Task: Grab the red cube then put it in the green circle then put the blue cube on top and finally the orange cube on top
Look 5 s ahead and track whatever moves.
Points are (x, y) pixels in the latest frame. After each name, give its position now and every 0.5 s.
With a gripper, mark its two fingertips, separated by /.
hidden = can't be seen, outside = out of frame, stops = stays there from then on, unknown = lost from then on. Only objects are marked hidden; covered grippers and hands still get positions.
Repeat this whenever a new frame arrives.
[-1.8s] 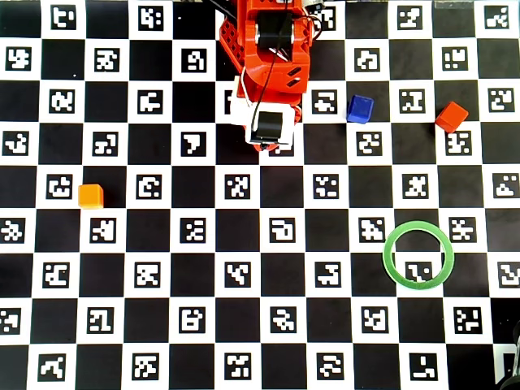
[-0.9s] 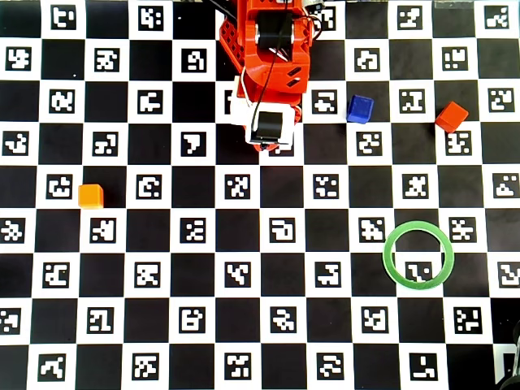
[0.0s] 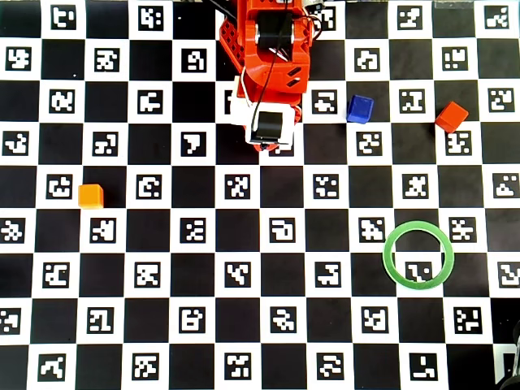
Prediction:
red robot gripper: (269, 149)/(259, 150) (269, 149)/(259, 150) (268, 149)/(258, 150) (268, 149)/(259, 149) (282, 142)/(271, 137) (331, 138)/(318, 122) (380, 134)/(365, 106) (430, 131)/(413, 95) (463, 123)/(444, 91) (479, 121)/(457, 92) (482, 129)/(455, 99)

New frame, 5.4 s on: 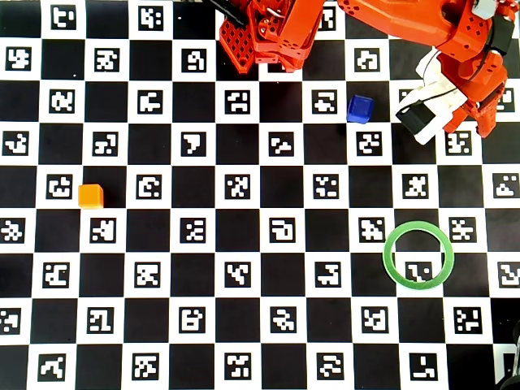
red robot gripper: (483, 136)/(453, 106) (478, 140)/(451, 109) (473, 144)/(448, 112) (464, 138)/(448, 112) (459, 134)/(445, 111) (455, 129)/(443, 111) (448, 143)/(436, 126) (441, 178)/(431, 158) (436, 215)/(429, 192) (437, 247)/(432, 224) (429, 267)/(429, 243)

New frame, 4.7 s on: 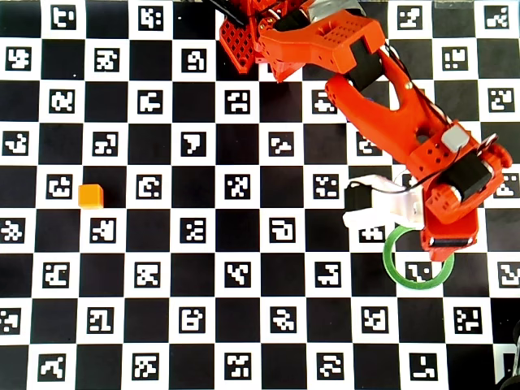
red robot gripper: (437, 260)/(434, 236) (424, 272)/(425, 247) (421, 275)/(423, 250) (422, 275)/(423, 250) (422, 275)/(424, 248) (420, 286)/(424, 247) (419, 291)/(424, 246) (421, 281)/(423, 236) (399, 273)/(403, 223) (374, 275)/(378, 219) (329, 271)/(339, 212)

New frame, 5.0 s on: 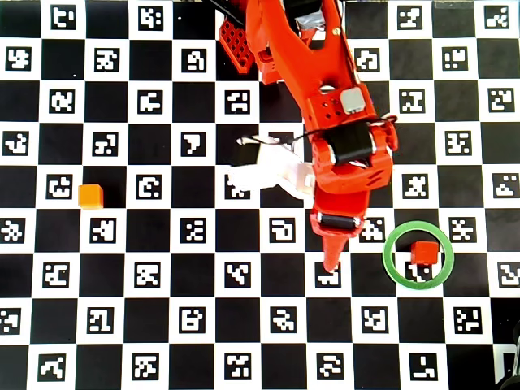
red robot gripper: (329, 271)/(339, 212) (329, 224)/(335, 167) (345, 176)/(347, 125) (359, 146)/(356, 98) (375, 134)/(366, 85) (391, 138)/(375, 87) (383, 146)/(374, 91) (391, 153)/(376, 93) (379, 155)/(369, 95) (374, 167)/(365, 102) (373, 167)/(363, 102)

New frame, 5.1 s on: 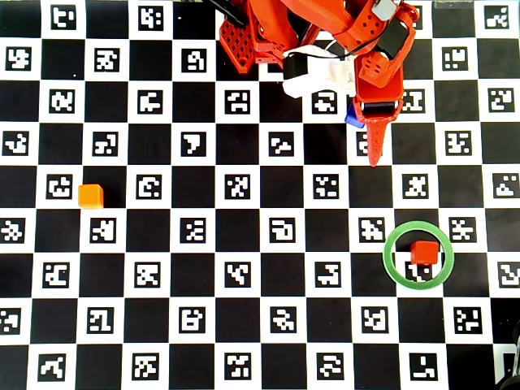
red robot gripper: (373, 167)/(362, 102) (365, 155)/(360, 102) (357, 143)/(358, 102) (356, 136)/(357, 102) (357, 130)/(357, 102) (359, 136)/(359, 110) (362, 145)/(362, 119) (365, 154)/(364, 128) (398, 169)/(398, 145) (422, 204)/(425, 180) (426, 226)/(428, 201)

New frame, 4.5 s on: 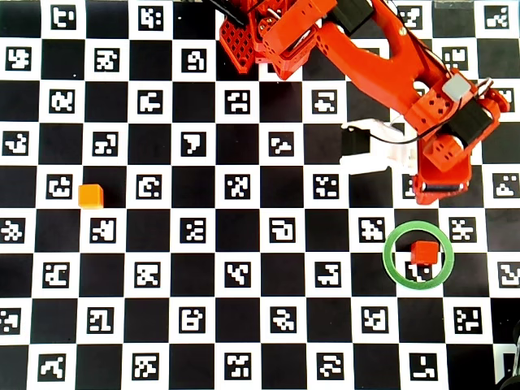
red robot gripper: (422, 204)/(425, 180) (426, 226)/(428, 201) (429, 248)/(431, 223) (432, 270)/(435, 245) (430, 270)/(433, 245) (428, 271)/(432, 245) (427, 272)/(431, 245) (427, 273)/(431, 245) (427, 274)/(431, 245) (423, 276)/(428, 245) (412, 277)/(421, 244)

